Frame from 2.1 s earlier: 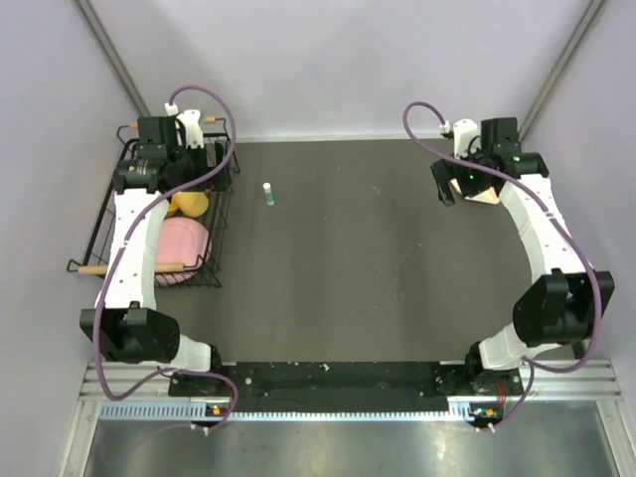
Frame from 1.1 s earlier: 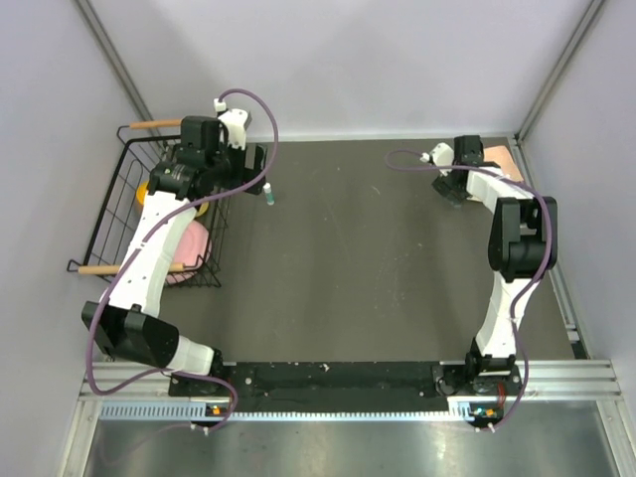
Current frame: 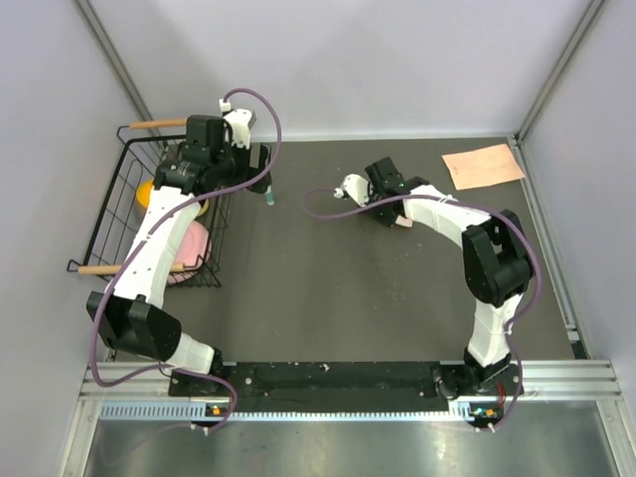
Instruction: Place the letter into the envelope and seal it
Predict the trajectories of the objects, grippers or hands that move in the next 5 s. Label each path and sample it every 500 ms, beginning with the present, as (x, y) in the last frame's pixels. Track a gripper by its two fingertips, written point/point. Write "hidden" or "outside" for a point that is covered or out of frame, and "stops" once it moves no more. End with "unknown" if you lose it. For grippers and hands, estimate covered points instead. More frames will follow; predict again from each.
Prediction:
cream and peach letter: (483, 166) (483, 166) (483, 166) (481, 167) (478, 169) (471, 169) (421, 147) (365, 227) (350, 241) (348, 231) (345, 220)
robot's left gripper: (236, 173)/(270, 181) (240, 173)/(273, 180) (241, 172)/(274, 178) (239, 172)/(273, 177) (238, 173)/(272, 176) (235, 170)/(270, 173) (254, 171)/(282, 194) (294, 212)/(298, 252) (320, 253)/(316, 274) (320, 272)/(320, 272) (323, 241)/(323, 241)
robot's right gripper: (384, 219)/(384, 218) (403, 169)/(430, 149) (426, 167)/(450, 149) (441, 178)/(462, 160) (460, 176)/(472, 166) (462, 170)/(462, 170) (428, 144)/(428, 144) (376, 236)/(376, 236) (373, 244)/(373, 244) (371, 250)/(372, 229) (383, 233)/(394, 189)

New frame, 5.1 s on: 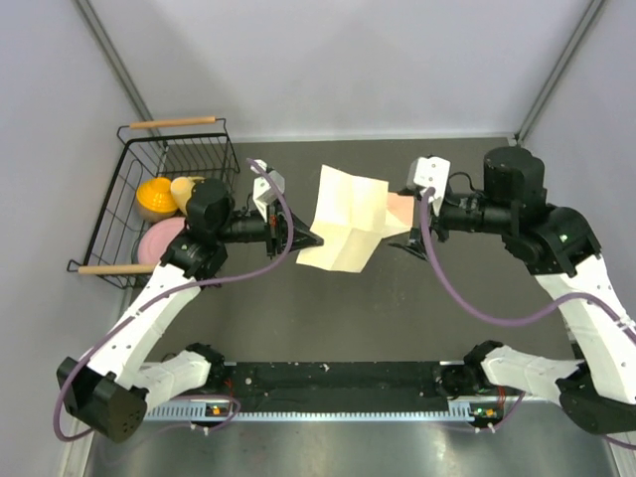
cream and peach letter: (345, 219) (340, 234) (334, 243) (336, 244) (333, 252) (331, 255) (321, 243) (318, 245) (321, 255) (319, 257) (314, 254)
robot's left gripper: (323, 240)/(323, 240) (322, 245)/(322, 245) (321, 243)/(321, 243) (297, 217)/(303, 251) (315, 220)/(318, 255) (333, 246)/(333, 246) (317, 233)/(317, 233) (315, 240)/(315, 240) (320, 247)/(320, 247) (318, 247)/(318, 247) (310, 245)/(310, 245)
robot's right gripper: (387, 238)/(397, 193) (366, 253)/(369, 209) (359, 243)/(359, 235) (363, 243)/(363, 243) (356, 251)/(356, 251) (355, 252)/(355, 252) (359, 245)/(359, 245) (364, 261)/(366, 220) (327, 260)/(325, 244) (321, 245)/(321, 245) (336, 241)/(336, 241)

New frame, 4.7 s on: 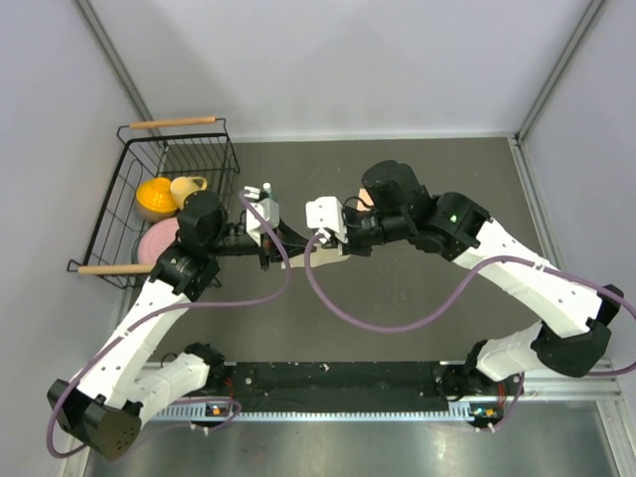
cream and peach letter: (317, 255) (311, 253) (316, 258) (317, 260) (325, 260) (337, 234) (333, 217) (330, 219) (330, 226) (334, 237) (339, 244)
robot's left gripper: (315, 247)/(315, 247) (306, 242)/(306, 242) (311, 250)/(311, 250) (317, 254)/(317, 254) (307, 249)/(307, 251) (276, 208)/(282, 232) (307, 215)/(316, 261) (317, 212)/(329, 254) (317, 211)/(329, 255) (328, 234)/(330, 251) (327, 247)/(327, 247)
robot's right gripper: (324, 244)/(324, 244) (353, 239)/(353, 239) (361, 252)/(364, 216) (337, 259)/(335, 244) (342, 258)/(342, 258) (364, 239)/(364, 239) (349, 223)/(349, 223) (342, 231)/(342, 231) (342, 237)/(342, 237) (344, 243)/(344, 243) (351, 253)/(352, 222)

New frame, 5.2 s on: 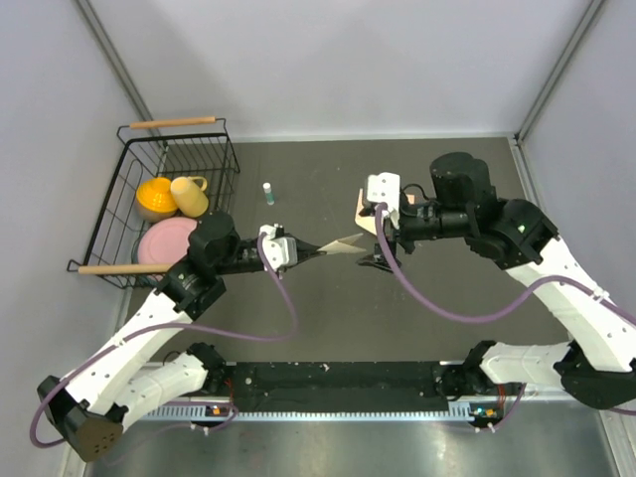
cream and peach letter: (341, 245) (342, 253) (343, 255) (342, 257) (339, 256) (338, 255) (337, 252) (332, 258) (332, 263) (335, 260) (340, 253)
robot's left gripper: (326, 251)/(326, 251) (330, 255)/(330, 255) (331, 256)/(331, 256) (330, 247)/(331, 266) (336, 248)/(336, 248) (338, 251)/(338, 251) (337, 249)/(337, 249) (324, 253)/(324, 253) (326, 257)/(326, 257) (326, 255)/(326, 255) (320, 251)/(320, 251)
robot's right gripper: (356, 259)/(360, 215) (338, 262)/(336, 237) (333, 246)/(333, 246) (338, 242)/(338, 242) (338, 242)/(338, 242) (342, 245)/(342, 245) (347, 241)/(347, 241) (361, 228)/(361, 227) (337, 264)/(336, 238) (331, 250)/(331, 250) (342, 241)/(342, 241)

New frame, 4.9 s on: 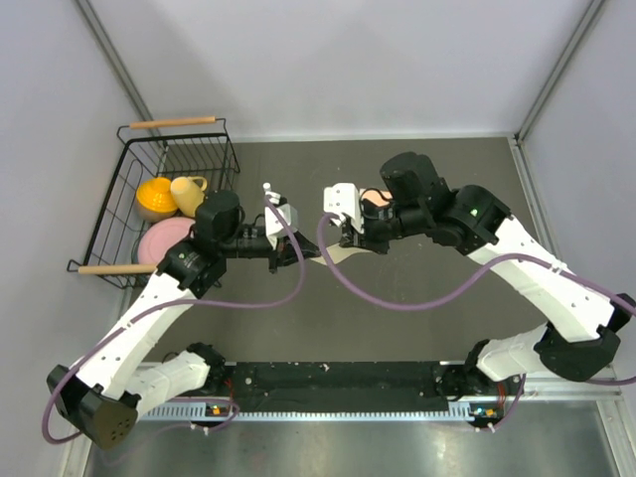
cream and peach letter: (339, 253) (344, 252) (344, 252) (345, 255) (339, 253) (339, 247) (338, 249) (339, 249) (340, 249) (342, 247) (343, 241)
robot's left gripper: (320, 252)/(321, 252) (319, 250)/(320, 254) (323, 254)/(323, 254) (324, 255)/(324, 255) (323, 254)/(323, 254) (321, 250)/(321, 250) (317, 254)/(317, 254) (321, 258)/(321, 258) (321, 255)/(321, 255) (284, 185)/(300, 211) (311, 240)/(314, 266)
robot's right gripper: (341, 243)/(341, 243) (345, 238)/(345, 238) (345, 240)/(345, 240) (332, 253)/(331, 244) (326, 245)/(326, 245) (340, 234)/(340, 234) (377, 229)/(380, 214) (347, 262)/(346, 225) (342, 253)/(341, 245) (355, 209)/(355, 209) (349, 223)/(349, 223)

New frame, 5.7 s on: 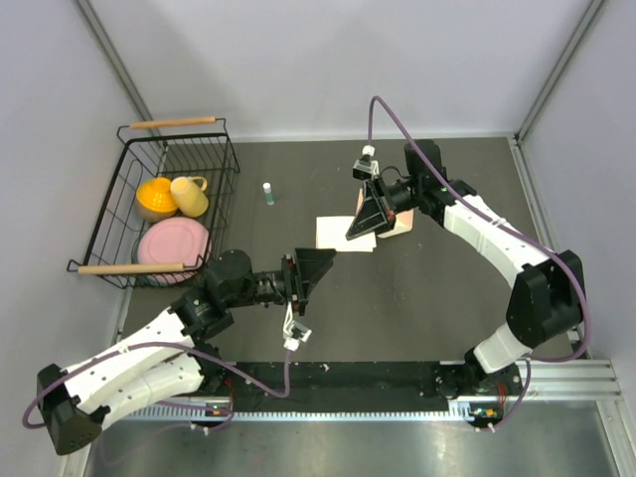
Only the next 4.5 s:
peach envelope: (385, 212) (385, 212) (385, 212) (385, 212) (385, 212) (385, 212) (385, 212) (381, 215) (370, 224) (359, 234)
cream and peach letter: (346, 234) (346, 233) (345, 234) (340, 232) (327, 226) (310, 212) (298, 193) (301, 190) (299, 189) (296, 187)
robot's left gripper: (336, 253)/(333, 262) (340, 242)/(337, 249) (334, 234)/(333, 242) (334, 236)/(334, 240) (334, 241)/(334, 241) (292, 205)/(292, 205) (288, 200)/(288, 200) (294, 199)/(294, 199) (293, 198)/(293, 198) (286, 195)/(286, 195)
robot's right gripper: (346, 238)/(346, 238) (345, 237)/(345, 237) (346, 239)/(346, 239) (346, 239)/(346, 239) (346, 233)/(346, 243) (376, 211)/(393, 223) (384, 243)/(402, 261) (385, 223)/(395, 240) (386, 227)/(387, 228) (379, 246)/(379, 246)

